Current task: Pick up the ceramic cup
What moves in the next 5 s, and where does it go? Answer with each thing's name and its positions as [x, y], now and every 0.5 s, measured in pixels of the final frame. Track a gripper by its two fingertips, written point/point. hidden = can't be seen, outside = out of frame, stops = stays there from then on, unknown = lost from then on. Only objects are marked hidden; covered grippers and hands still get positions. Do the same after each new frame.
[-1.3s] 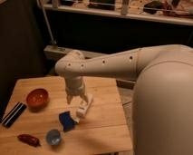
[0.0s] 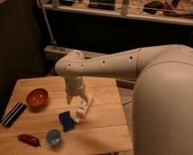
blue-gray ceramic cup: [54, 138] [54, 138] [54, 138] [54, 138] [54, 138] [54, 138] [53, 138] [52, 138] [53, 137] [55, 133] [56, 121]
robot's right gripper: [68, 102]/[86, 100] [68, 102]/[86, 100] [65, 103]/[85, 100] [55, 115]/[75, 110] [51, 136]/[71, 126] [47, 146]/[66, 135] [45, 146]/[64, 135] [47, 141]/[65, 131] [51, 137]/[65, 130] [57, 133]/[59, 132] [58, 123]/[59, 123]

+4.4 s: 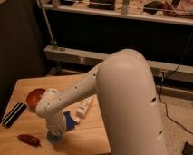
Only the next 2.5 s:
blue-gray ceramic cup: [54, 136] [56, 123] [57, 111] [58, 100] [58, 96] [56, 96]
robot's right gripper: [56, 134]/[60, 132] [57, 126]/[59, 125] [61, 110]/[62, 110] [66, 99]/[68, 99] [65, 97]/[67, 97] [63, 97]/[64, 97]

